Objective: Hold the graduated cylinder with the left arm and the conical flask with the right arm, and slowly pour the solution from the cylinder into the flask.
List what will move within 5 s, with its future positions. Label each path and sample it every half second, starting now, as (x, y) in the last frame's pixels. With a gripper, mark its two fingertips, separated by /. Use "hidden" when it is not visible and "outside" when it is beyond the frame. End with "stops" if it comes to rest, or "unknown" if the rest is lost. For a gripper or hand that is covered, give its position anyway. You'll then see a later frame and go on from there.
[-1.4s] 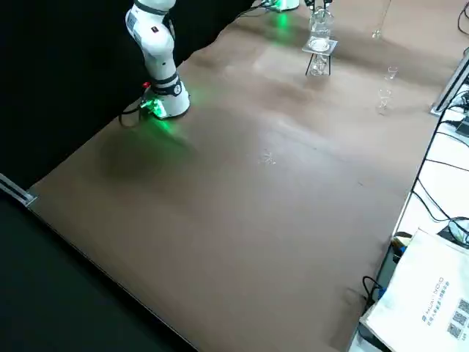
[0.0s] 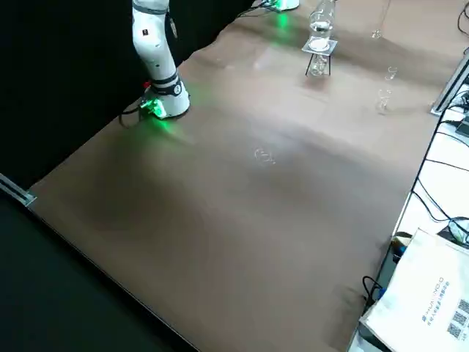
clear glass conical flask: (323, 13) (326, 29) (324, 48) (315, 70) (305, 92) (295, 117) (285, 135) (276, 141) (272, 147) (271, 151) (270, 153)
robot's right gripper: outside (342, 9)/(331, 6) (342, 27)/(330, 24) (335, 44)/(323, 41) (319, 72)/(307, 69) (301, 103)/(290, 101) (289, 123)/(279, 121) (281, 129)/(271, 127) (279, 134)/(269, 131) (277, 142)/(267, 139) (278, 141)/(265, 137)

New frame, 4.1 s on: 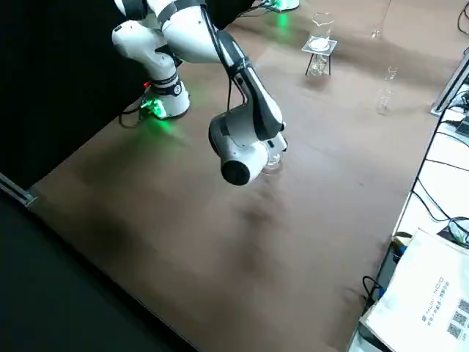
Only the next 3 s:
robot's right gripper: (278, 136)/(269, 133) (277, 142)/(267, 139) (279, 141)/(262, 136) (274, 152)/(251, 140) (282, 133)/(261, 113) (302, 104)/(290, 79) (306, 74)/(305, 49)

